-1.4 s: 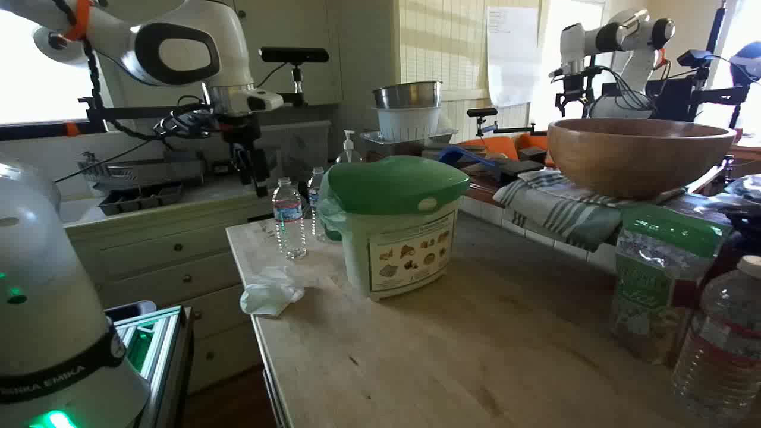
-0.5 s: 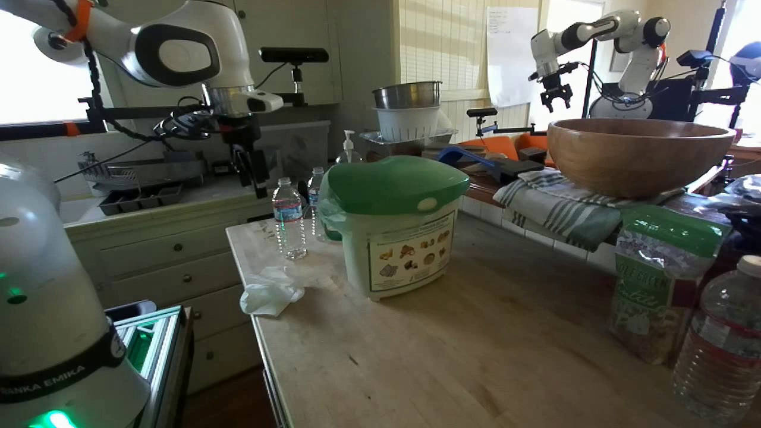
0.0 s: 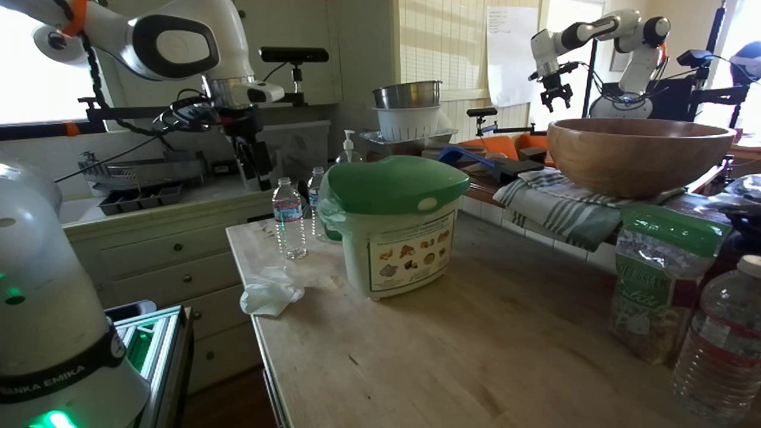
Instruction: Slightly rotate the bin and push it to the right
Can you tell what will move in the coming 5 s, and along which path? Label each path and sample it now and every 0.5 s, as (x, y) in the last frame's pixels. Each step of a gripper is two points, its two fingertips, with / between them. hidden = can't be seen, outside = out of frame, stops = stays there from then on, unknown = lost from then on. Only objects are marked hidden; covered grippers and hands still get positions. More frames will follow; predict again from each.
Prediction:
gripper: (268, 190)/(253, 180) (273, 175)/(258, 166) (284, 164)/(269, 158) (294, 154)/(277, 150) (299, 151)/(282, 148) (326, 140)/(309, 140) (345, 147)/(327, 147) (349, 159)/(331, 159) (352, 159)/(333, 162) (354, 162)/(334, 164) (356, 165)/(336, 167)

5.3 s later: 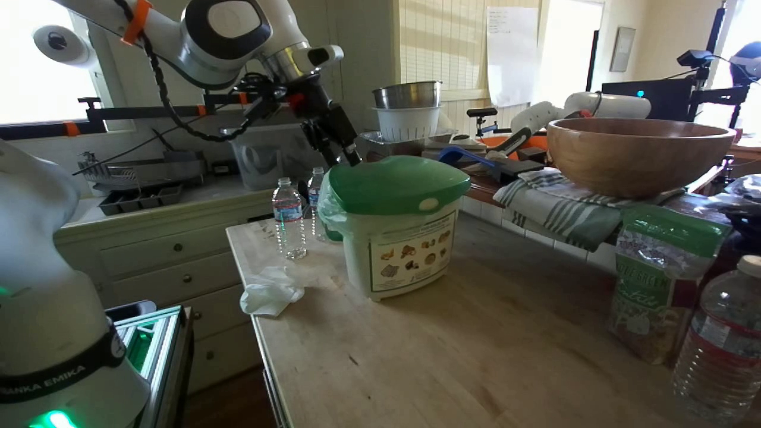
white compost bin with green lid: (397, 224) (397, 224) (397, 224) (397, 224) (398, 224) (400, 226) (404, 228) (408, 232) (414, 236) (417, 238) (424, 241)
gripper: (357, 164)/(337, 167) (357, 164)/(336, 167) (350, 160)/(328, 163) (354, 161)/(331, 164) (360, 161)/(337, 164) (364, 166)/(342, 168) (367, 168)/(344, 171) (369, 170)/(345, 173) (378, 174)/(352, 177) (379, 173)/(352, 177) (384, 179)/(357, 181)

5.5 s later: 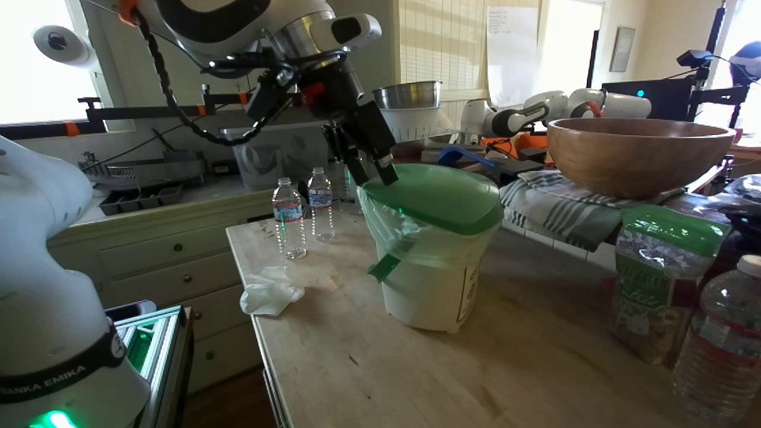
white compost bin with green lid: (429, 243) (429, 243) (429, 243) (429, 243) (429, 243) (429, 243) (429, 243) (430, 244) (432, 247) (434, 249) (440, 254)
gripper: (392, 183)/(364, 184) (385, 179)/(357, 182) (370, 173)/(341, 178) (391, 172)/(361, 178) (393, 164)/(369, 168) (403, 160)/(384, 160) (412, 169)/(396, 164) (410, 170)/(395, 166) (399, 177)/(385, 176) (391, 182)/(375, 184) (389, 183)/(371, 188)

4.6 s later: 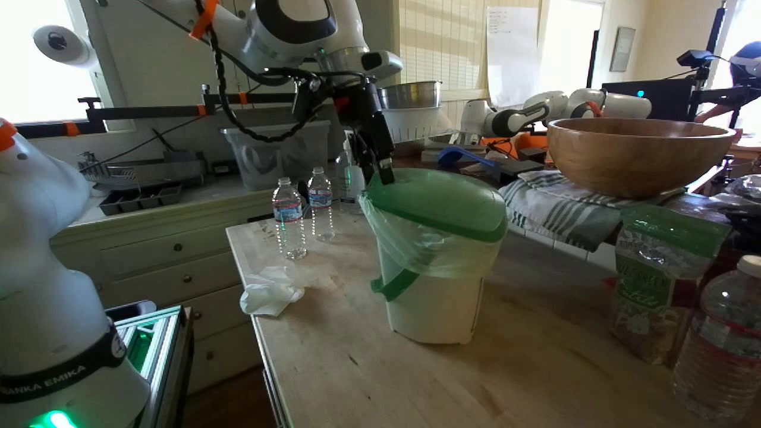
white compost bin with green lid: (434, 250) (442, 255) (450, 260) (455, 265) (458, 268) (459, 269) stops
gripper: (390, 182)/(374, 185) (390, 182)/(371, 188) (389, 175)/(368, 187) (385, 180)/(362, 194) (380, 182)/(356, 197) (375, 178)/(351, 195) (367, 161)/(342, 179) (370, 153)/(345, 170) (394, 165)/(366, 177) (401, 175)/(371, 186) (406, 179)/(372, 190)

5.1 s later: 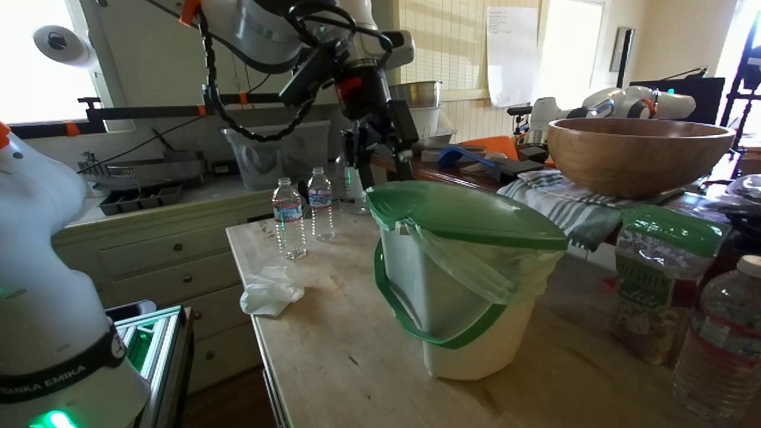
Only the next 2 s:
gripper: (407, 180)/(372, 190) (411, 185)/(373, 194) (398, 169)/(362, 179) (380, 135)/(347, 150) (371, 107)/(340, 127)

